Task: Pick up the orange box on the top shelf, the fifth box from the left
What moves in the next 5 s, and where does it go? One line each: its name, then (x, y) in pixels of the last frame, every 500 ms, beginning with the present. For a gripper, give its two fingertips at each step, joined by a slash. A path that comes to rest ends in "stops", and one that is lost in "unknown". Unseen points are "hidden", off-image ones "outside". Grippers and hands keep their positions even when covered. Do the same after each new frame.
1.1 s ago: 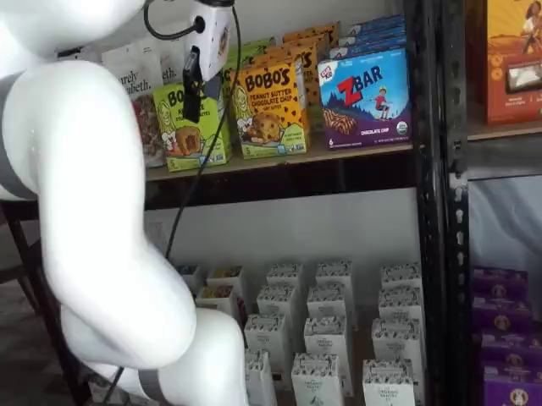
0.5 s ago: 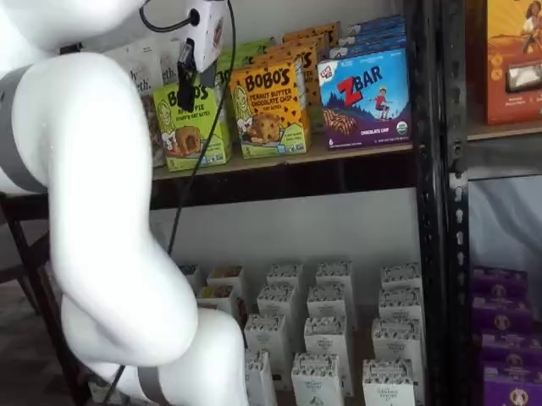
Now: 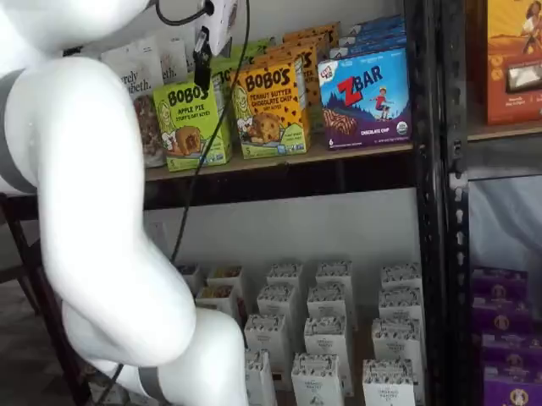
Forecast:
gripper: (204, 85)/(223, 56) (224, 77)/(242, 45) (245, 85)/(259, 50) (255, 95)/(268, 64) (256, 96)/(268, 69) (262, 101)/(273, 76) (265, 105)/(275, 81) (268, 102)/(278, 78) (270, 98)/(280, 77) (271, 97)/(279, 79) (272, 97)/(279, 82)

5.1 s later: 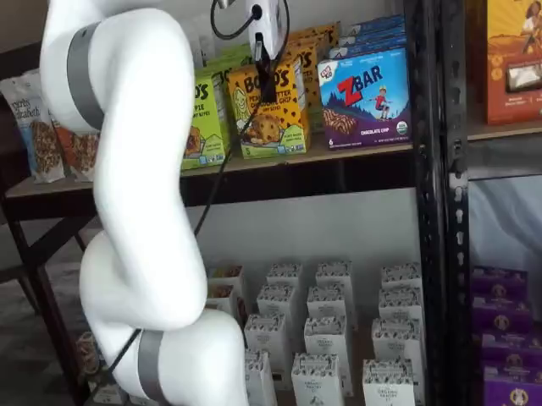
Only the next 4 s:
orange Bobo's oat bites box: (270, 107) (270, 107) (270, 107) (269, 107) (268, 108) (264, 110) (251, 111) (236, 121) (230, 133)
gripper: (272, 97)/(279, 82) (272, 97)/(279, 82) (271, 97)/(278, 82) (270, 97)/(277, 83) (270, 97)/(275, 87) (267, 96)/(272, 87) (253, 95)/(258, 87) (237, 105)/(243, 97) (230, 117)/(237, 108)

